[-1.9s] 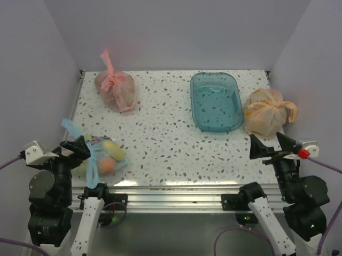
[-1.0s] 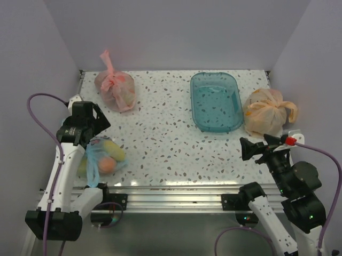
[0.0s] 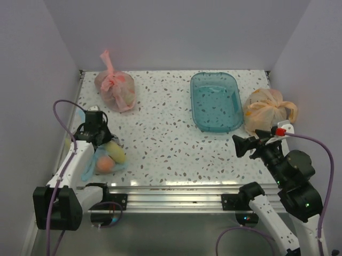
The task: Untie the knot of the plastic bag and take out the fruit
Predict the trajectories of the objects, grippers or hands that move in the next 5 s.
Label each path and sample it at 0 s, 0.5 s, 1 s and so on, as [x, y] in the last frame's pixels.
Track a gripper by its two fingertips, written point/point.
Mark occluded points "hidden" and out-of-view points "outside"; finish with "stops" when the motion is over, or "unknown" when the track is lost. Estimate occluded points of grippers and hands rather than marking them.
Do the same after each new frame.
light blue printed plastic bag: [99, 153] [146, 140] [154, 141] [157, 142] [157, 144] [156, 147] [156, 148] [161, 136] [160, 141] stops
robot's left gripper: [109, 137]/[109, 137] [157, 137]/[157, 137] [161, 146]/[168, 147] [151, 143]/[166, 144] [154, 149]/[155, 149] [154, 151]/[154, 151] [153, 151]/[153, 151] [143, 155]/[143, 155] [129, 152]/[129, 152] [127, 146]/[127, 146] [124, 145]/[124, 145]
robot's right gripper: [234, 134]/[255, 128] [228, 131]/[249, 125] [206, 134]/[222, 126] [185, 133]/[200, 123] [167, 130]/[181, 121] [156, 134]/[167, 129] [161, 133]/[162, 133] [179, 106]/[179, 106] [176, 115]/[184, 114] [158, 134]/[166, 120] [164, 133]/[164, 132]

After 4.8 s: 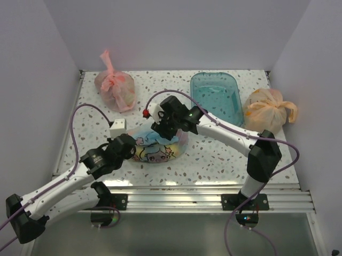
light blue printed plastic bag: [158, 143] [159, 142] [158, 142] [156, 143] [156, 143] [158, 140] [161, 133] [165, 131] [168, 136] stops
robot's left gripper: [127, 146]/[127, 146] [121, 143]/[121, 143] [115, 136]/[134, 133] [136, 121]/[152, 129] [149, 125]/[157, 130] [142, 115]/[142, 115] [133, 100]/[133, 100] [133, 87]/[133, 87] [123, 132]/[123, 132] [115, 131]/[115, 131] [116, 131]/[116, 131]
robot's right gripper: [162, 136]/[165, 129] [175, 121]/[175, 121] [180, 123]/[180, 123] [178, 123]/[178, 123] [178, 125]/[178, 125] [182, 123]/[182, 123] [188, 124]/[189, 124] [188, 113]/[188, 113] [183, 153]/[184, 153] [183, 148]/[195, 138] [160, 123]/[173, 114]

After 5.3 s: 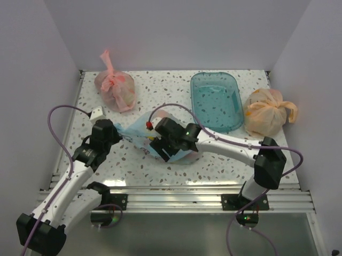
light blue printed plastic bag: [164, 138] [162, 139] [166, 144] [166, 144] [166, 144] [166, 144] [165, 144] [165, 144] [166, 142] [169, 139] [170, 141]
robot's left gripper: [116, 131]/[116, 131] [118, 133]/[118, 133] [119, 133]/[119, 133] [120, 137]/[120, 137] [120, 138]/[120, 138] [120, 138]/[120, 138] [121, 138]/[121, 138] [121, 138]/[121, 138] [124, 139]/[124, 139] [123, 142]/[135, 139] [125, 132]/[139, 127]
robot's right gripper: [163, 155]/[173, 145] [179, 169]/[191, 156] [161, 144]/[172, 130] [158, 135]/[162, 130] [155, 136]/[162, 128] [149, 140]/[156, 131] [146, 140]/[152, 133] [148, 132]/[148, 132] [156, 117]/[156, 117] [166, 111]/[168, 110] [163, 118]/[177, 111]

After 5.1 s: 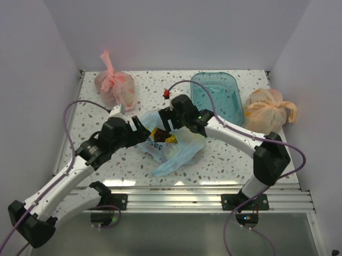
light blue printed plastic bag: [170, 141] [170, 141] [168, 137] [161, 135] [159, 137] [161, 141] [165, 143] stops
bunch of yellow bananas: [170, 140] [170, 140] hidden [166, 134] [162, 138] [160, 144] stops
red apple: hidden hidden [185, 151] [172, 153] hidden [171, 148] [176, 150] hidden hidden [174, 150] [173, 152]
bunch of dark grapes: [161, 135] [161, 135] [162, 132] [159, 125] [156, 129] [154, 135] [156, 138] hidden hidden hidden hidden
robot's left gripper: [135, 137]/[149, 132] [146, 147]/[161, 139] [142, 142]/[142, 142] [130, 135]/[130, 135] [134, 135]/[134, 135] [137, 143]/[137, 143] [139, 149]/[141, 148] [139, 148]/[141, 148] [137, 148]/[139, 147] stops
robot's right gripper: [165, 125]/[179, 117] [169, 130]/[183, 122] [179, 121]/[180, 121] [172, 114]/[181, 111] [160, 136]/[170, 129] [180, 169]/[191, 158] [172, 159]/[186, 146] [163, 158]/[169, 152] [160, 183]/[164, 172] [160, 149]/[164, 136] [162, 147]/[165, 134]

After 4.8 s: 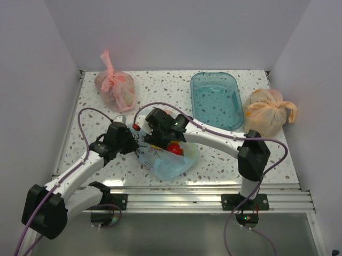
bunch of yellow bananas: [162, 145] [163, 146] [168, 139] [167, 115] [205, 91] [215, 111] stops
red apple: [174, 150] [171, 156] hidden [169, 150] [170, 152] [170, 152] [170, 152] [172, 153] [174, 153] [164, 150] [163, 148]
yellow lemon: hidden hidden hidden [155, 148] [156, 148] [156, 147] hidden [157, 147] [156, 147] [152, 143] [150, 142]
bunch of dark grapes: hidden hidden [156, 134] [161, 135] [161, 135] [162, 134] [162, 134] [164, 138] [165, 140] [161, 137] [159, 134]
robot's left gripper: [135, 146]/[138, 145] [135, 146]/[138, 145] [134, 140]/[136, 140] [129, 116]/[130, 115] [127, 127]/[140, 126] [149, 148]/[162, 152] [159, 164]/[172, 169] [154, 163]/[168, 165] [147, 159]/[164, 156] [140, 144]/[152, 139] [140, 145]/[146, 143]
robot's right gripper: [160, 144]/[164, 132] [164, 141]/[164, 139] [156, 118]/[158, 114] [164, 89]/[167, 86] [224, 69]/[228, 69] [226, 93]/[235, 97] [187, 96]/[203, 93] [173, 141]/[178, 139] [182, 146]/[184, 146] [169, 140]/[170, 140] [177, 142]/[180, 142]

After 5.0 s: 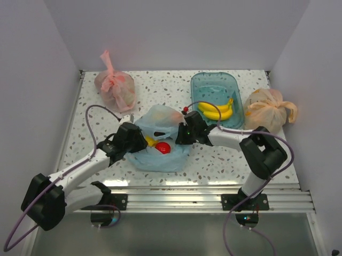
red apple: [163, 148] [164, 148] [165, 147] [164, 142] [162, 131] [193, 105] [204, 94] [203, 95] stops
robot's left gripper: [141, 144]/[147, 142] [138, 152]/[144, 151] [140, 152]/[142, 152] [141, 152]/[141, 152] [139, 153]/[140, 153] stops
robot's right gripper: [176, 142]/[179, 142] [167, 137]/[177, 133] [160, 149]/[174, 141] [159, 149]/[168, 143] [160, 131]/[170, 123] [199, 88]/[212, 88] [198, 86]/[214, 89] [172, 107]/[189, 102] [149, 152]/[163, 145] [141, 145]/[156, 141] [143, 146]/[154, 142]

